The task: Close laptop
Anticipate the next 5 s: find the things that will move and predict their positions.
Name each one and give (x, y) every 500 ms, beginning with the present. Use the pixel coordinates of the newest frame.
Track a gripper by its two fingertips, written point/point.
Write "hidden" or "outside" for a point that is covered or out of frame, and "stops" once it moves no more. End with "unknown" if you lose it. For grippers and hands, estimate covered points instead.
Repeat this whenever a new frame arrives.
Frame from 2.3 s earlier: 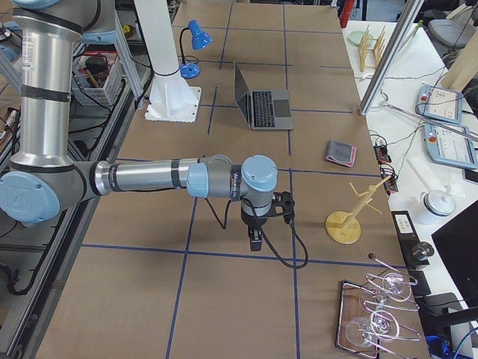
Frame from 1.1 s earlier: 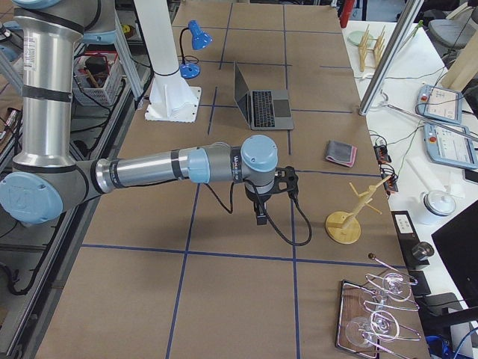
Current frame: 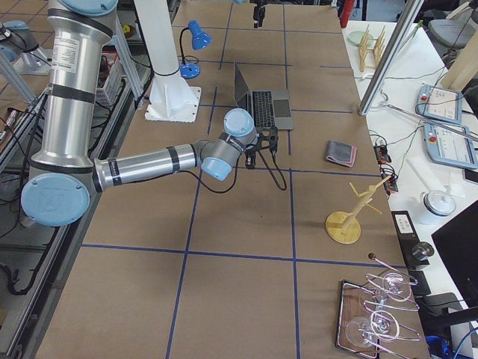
left gripper: (250, 169)/(250, 167) (239, 155)/(239, 153) (227, 141)/(227, 139) (218, 127)/(218, 126) (221, 119)/(221, 118) (224, 111)/(224, 110) (229, 107)/(229, 106) (235, 104)/(235, 103) (243, 101)/(243, 100) (254, 98)/(254, 97) (264, 102)/(264, 101)
right gripper: (255, 28)/(258, 27) (245, 38)/(247, 37) (235, 48)/(236, 47) (226, 57)/(227, 56) (226, 60)/(228, 59) (227, 63)/(228, 62) (231, 63)/(232, 63) (236, 63)/(237, 62) (245, 63)/(246, 62) (258, 64)/(259, 63) (269, 69)/(270, 68)

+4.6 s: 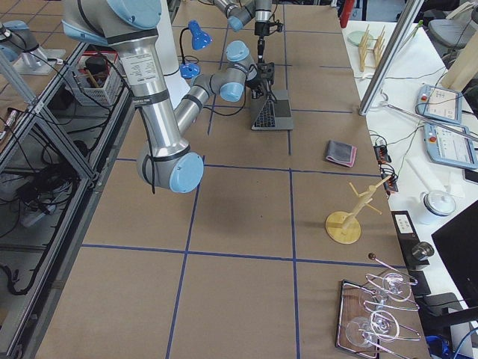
left gripper: (255, 98)/(255, 96) (266, 103)/(266, 102) (275, 109)/(275, 107) (279, 115)/(279, 114) (282, 116)/(282, 114) (285, 138)/(286, 137) (289, 170)/(289, 168) (281, 195)/(282, 193) (269, 217)/(269, 215) (257, 240)/(257, 238) (255, 243)/(255, 241)
right gripper: (260, 64)/(261, 63) (271, 70)/(272, 69) (279, 78)/(280, 77) (282, 90)/(283, 89) (285, 81)/(285, 80) (284, 56)/(285, 56) (281, 27)/(283, 26) outside outside outside outside

